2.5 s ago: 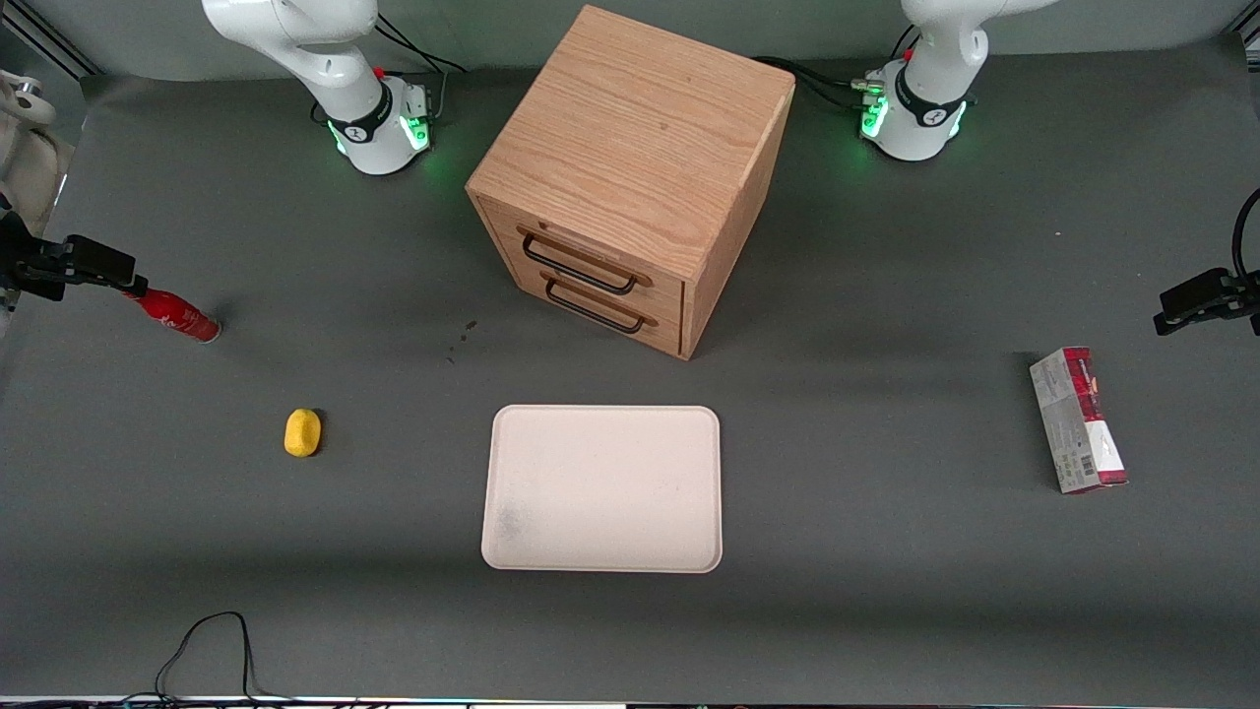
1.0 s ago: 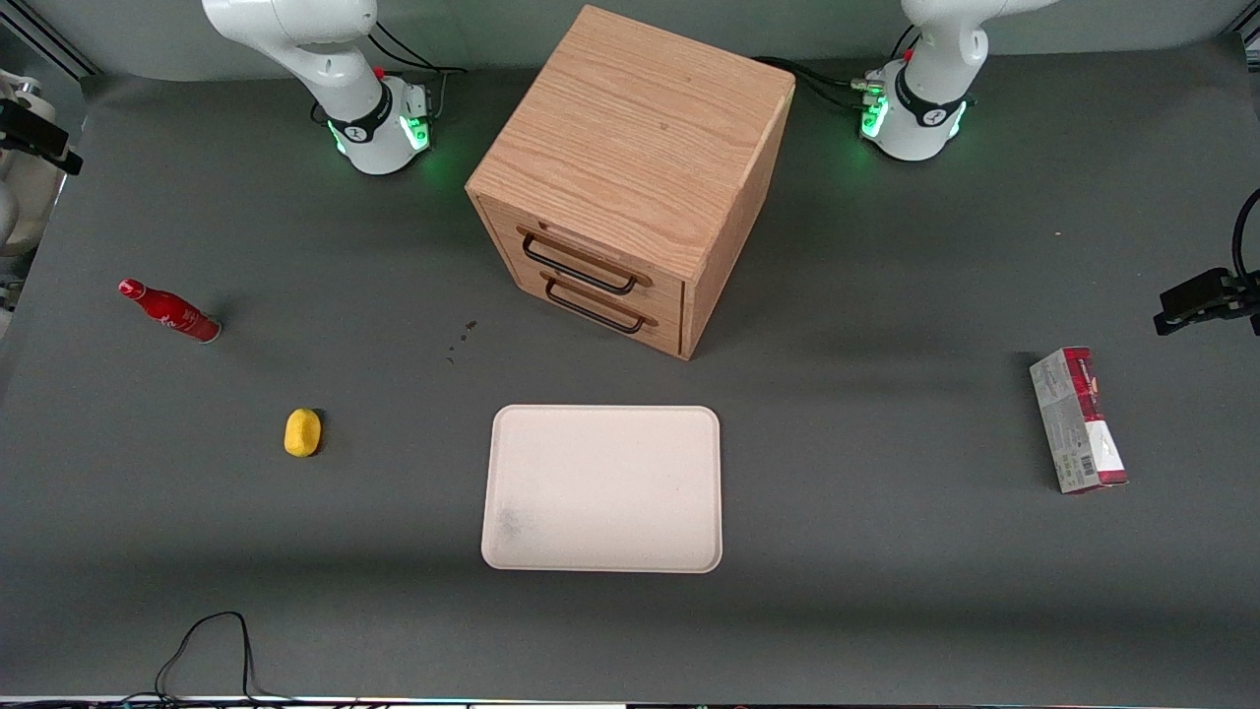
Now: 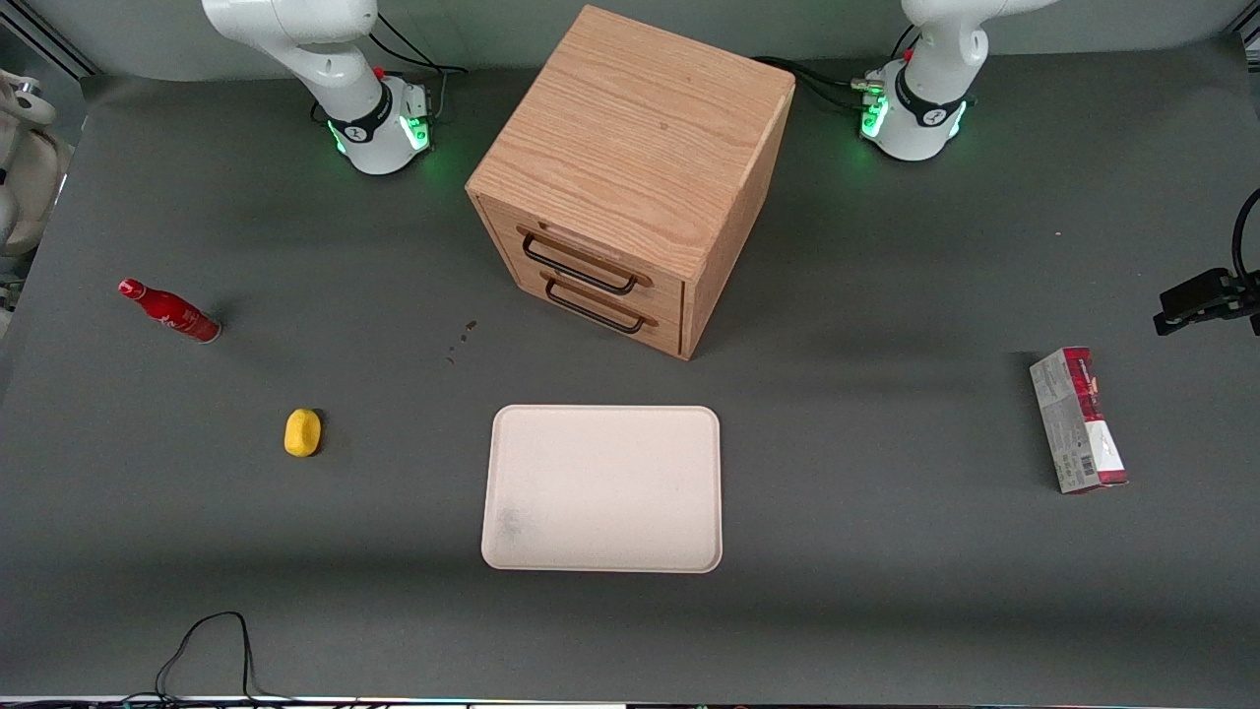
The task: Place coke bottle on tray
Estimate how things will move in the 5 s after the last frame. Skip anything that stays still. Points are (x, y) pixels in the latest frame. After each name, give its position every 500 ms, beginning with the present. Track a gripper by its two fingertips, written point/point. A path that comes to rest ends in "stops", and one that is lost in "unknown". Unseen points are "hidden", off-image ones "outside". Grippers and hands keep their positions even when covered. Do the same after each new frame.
red coke bottle: (175, 313) (175, 313) (175, 313) (175, 313) (175, 313) (175, 313) (162, 312) (101, 302) (13, 256) (85, 302) (279, 384)
gripper: outside/(1, 182) (28, 248)/(87, 246) (81, 281)/(136, 278) (103, 288)/(155, 284) (106, 292)/(158, 288) (118, 293)/(155, 290) (132, 293)/(149, 291) (42, 284)/(63, 280) outside outside/(2, 258) (248, 384)/(273, 373)

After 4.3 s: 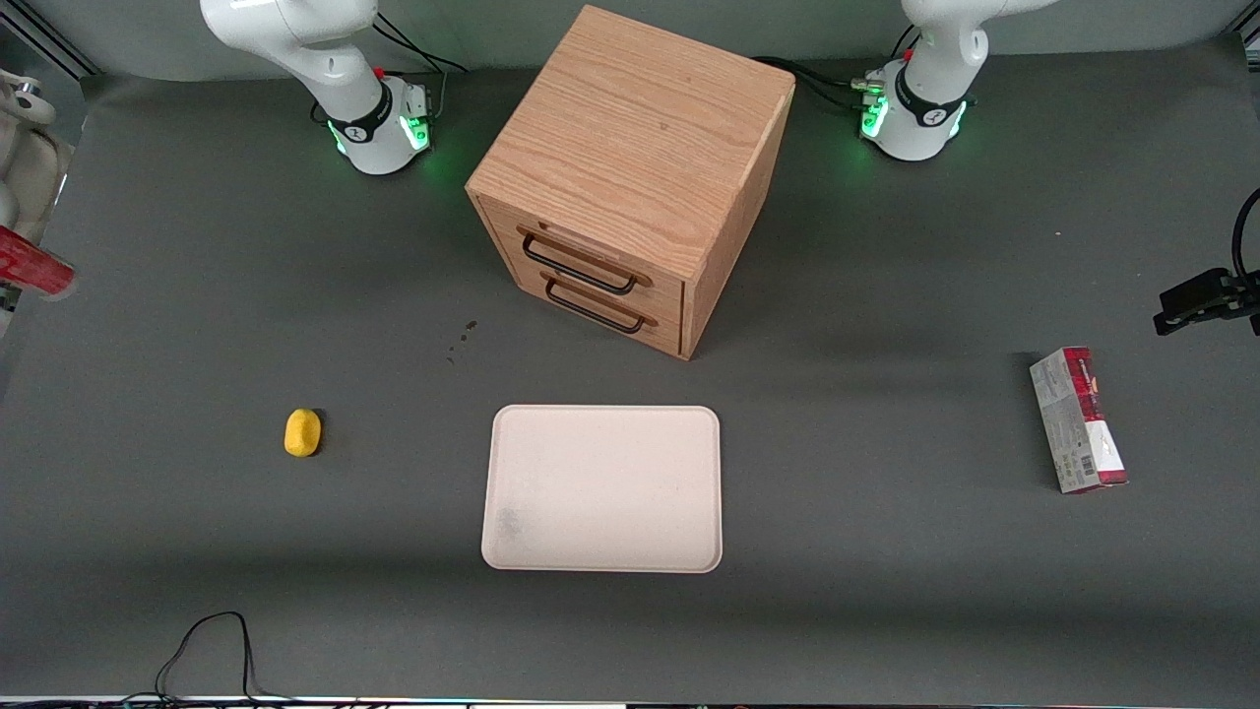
red coke bottle: (16, 258) (204, 372) (407, 405) (458, 447) (495, 487) (507, 507) stops
gripper: outside (148, 356)/(174, 344) (369, 386)/(394, 374) (423, 411)/(447, 400) (465, 479)/(485, 470) (479, 498)/(497, 490) (455, 500)/(505, 478) (382, 437)/(451, 408) (241, 343)/(323, 323) (126, 291)/(205, 285) (91, 287)/(166, 280)

